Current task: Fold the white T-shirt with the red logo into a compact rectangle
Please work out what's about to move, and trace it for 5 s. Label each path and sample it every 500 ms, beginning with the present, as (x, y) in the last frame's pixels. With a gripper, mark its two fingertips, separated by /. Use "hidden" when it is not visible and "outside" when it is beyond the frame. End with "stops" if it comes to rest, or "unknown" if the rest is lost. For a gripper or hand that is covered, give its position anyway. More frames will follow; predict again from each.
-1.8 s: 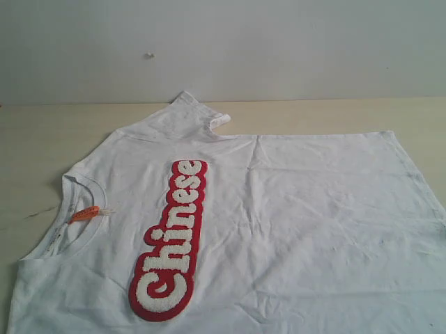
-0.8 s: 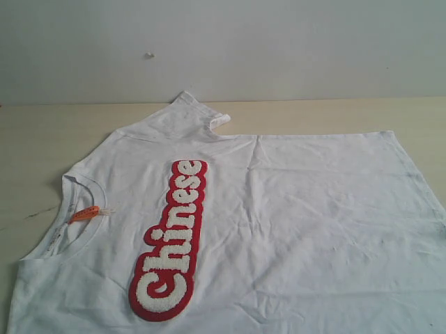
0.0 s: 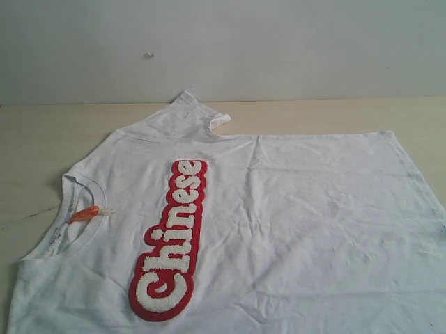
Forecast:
robot's left gripper: outside outside outside (31, 238)/(31, 238) (86, 290)/(86, 291) (82, 289)/(82, 290) (55, 226)/(55, 227) (68, 225)/(68, 226) (61, 213)/(61, 214) (76, 213)/(75, 218) (91, 187)/(83, 239)
robot's right gripper: outside outside outside outside (435, 218)/(435, 218) (419, 241)/(419, 240) (426, 248)/(426, 248) (414, 222)/(414, 221) (390, 226)/(390, 226) (381, 215)/(381, 211) (385, 238)/(380, 180)

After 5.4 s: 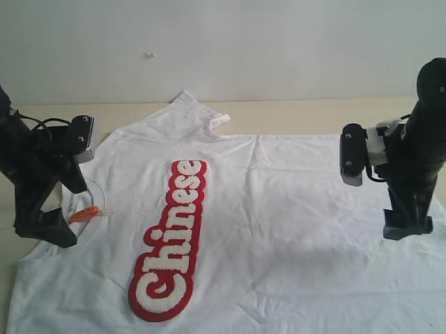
white T-shirt with red logo: (231, 233) (231, 233) (233, 233) (236, 232) (236, 232) (238, 231) (232, 225) (213, 198) (199, 162) (199, 142) (200, 136)
robot's left gripper: (84, 193)/(74, 245) (82, 184)/(60, 237) (82, 192)/(59, 244) (85, 207)/(61, 257) (88, 200)/(71, 250) (93, 211)/(74, 255) (87, 222)/(86, 225) (48, 137)/(47, 141) outside outside outside
robot's right gripper: (386, 238)/(381, 180) (430, 241)/(424, 186) (438, 253)/(418, 206) (431, 240)/(430, 239) (430, 240)/(430, 238) (430, 239)/(430, 238) (426, 231)/(426, 230) outside outside outside outside

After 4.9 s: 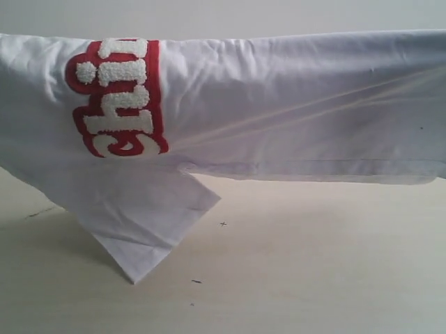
white T-shirt with red logo: (199, 125) (207, 181) (216, 237) (218, 274) (206, 250) (192, 231) (177, 220) (169, 222) (167, 223) (167, 223) (170, 225)
robot's left gripper: outside outside outside outside (24, 161)/(26, 164) (24, 167)/(26, 169) (16, 163)/(19, 164) outside/(31, 143) (12, 170)/(29, 169) (53, 191)/(53, 191) (55, 173)/(56, 173)
robot's right gripper: outside outside outside outside (410, 158)/(411, 157) (385, 166)/(386, 165) (382, 171)/(404, 154) (374, 156)/(391, 145) (335, 201)/(335, 201) (326, 223)/(327, 222) (326, 247)/(326, 247)

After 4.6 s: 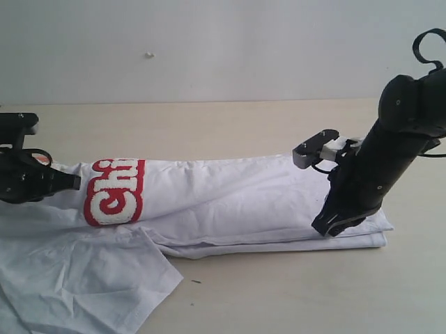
white T-shirt with red logo: (167, 223) (171, 226) (174, 228) (170, 223) (163, 215) (162, 213) (162, 213) (162, 213) (162, 213) (162, 213) (168, 211)
robot's left gripper: (53, 190)/(54, 190) (52, 163)/(52, 163) (56, 155)/(63, 154) (139, 197)/(146, 197) (132, 170)/(138, 170) (152, 193)/(160, 194) (112, 250)/(137, 257) (89, 290)/(110, 312) (95, 290)/(114, 316) (91, 309)/outside (97, 318)/(99, 321)
robot's right gripper: (326, 232)/(326, 232) (330, 253)/(331, 253) (347, 272)/(347, 271) (342, 265)/(342, 265) (340, 249)/(340, 249) (351, 224)/(371, 214) (358, 239)/(389, 230) (351, 233)/(382, 226) (349, 234)/(381, 227) stops

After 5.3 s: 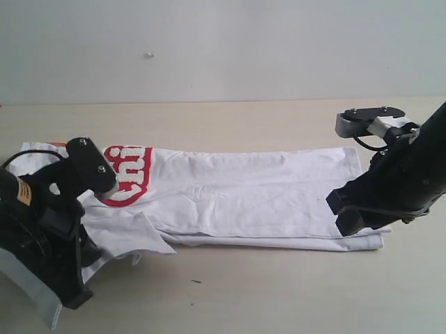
white T-shirt with red logo: (174, 205) (186, 199) (199, 193) (199, 193) (199, 193) (199, 193) (198, 193) (197, 192) (197, 193) stops
robot's left gripper: (94, 267)/(96, 270) (85, 190)/(86, 193) (140, 137)/(141, 142) (140, 108)/(150, 125) (155, 180)/(156, 180) (143, 186)/(143, 186) (129, 135)/(129, 136) (112, 119)/(112, 119) (98, 180)/(99, 181) (89, 151)/(90, 151) (80, 116)/(95, 122)
robot's right gripper: (336, 229)/(366, 223) (328, 236)/(357, 229) (325, 234)/(355, 228) (325, 234)/(354, 227) (324, 233)/(354, 227) (325, 234)/(354, 227) (324, 233)/(354, 227) (324, 233)/(354, 227) (324, 233)/(354, 227) (322, 187)/(348, 182) (331, 207)/(339, 207)

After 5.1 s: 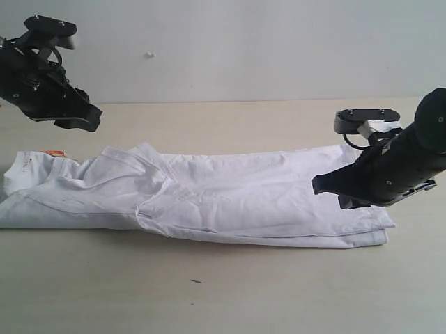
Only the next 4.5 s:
white T-shirt with red logo: (197, 196) (197, 198) (197, 200) (197, 200) (197, 200) (203, 200) (213, 197) (166, 184) (172, 178) (183, 177)
robot's left gripper: (79, 119)/(99, 127) (95, 182)/(110, 187) (70, 181)/(93, 186) outside/(10, 177) outside/(19, 186) (33, 213)/(56, 195) (58, 219)/(62, 217) outside (20, 61)/(23, 57) (164, 99)/(168, 98)
robot's right gripper: (338, 205)/(346, 204) (344, 216)/(350, 215) (336, 215)/(341, 214) (336, 219)/(341, 218) stops

